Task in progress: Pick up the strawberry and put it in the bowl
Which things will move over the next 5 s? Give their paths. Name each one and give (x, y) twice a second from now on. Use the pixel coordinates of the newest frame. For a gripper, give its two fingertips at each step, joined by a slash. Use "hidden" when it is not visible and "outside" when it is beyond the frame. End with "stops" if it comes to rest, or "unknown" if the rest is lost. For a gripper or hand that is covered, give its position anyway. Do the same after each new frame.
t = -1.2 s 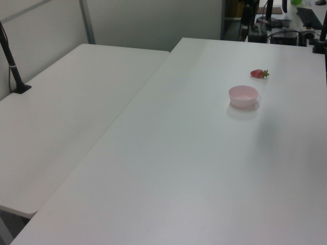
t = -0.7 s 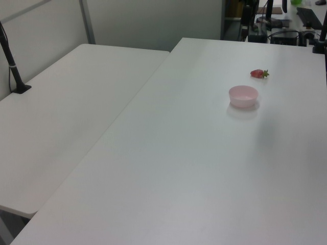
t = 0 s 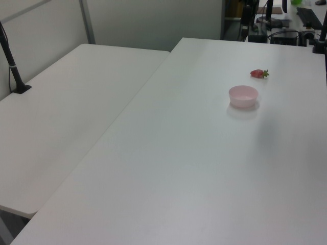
red strawberry: (259, 74) (259, 74) (259, 74) (259, 74) (259, 74) (256, 74) (246, 77) (240, 85) (242, 90) (243, 97) (243, 97)
gripper: (250, 26)/(245, 36) (256, 21)/(254, 31) (260, 31)/(255, 40) (265, 51)/(258, 60) (262, 68)/(254, 77) (257, 75)/(253, 78) (245, 71)/(242, 74) (237, 89)/(235, 93) (241, 89)/(237, 94) (245, 68)/(238, 76) (252, 35)/(243, 43)

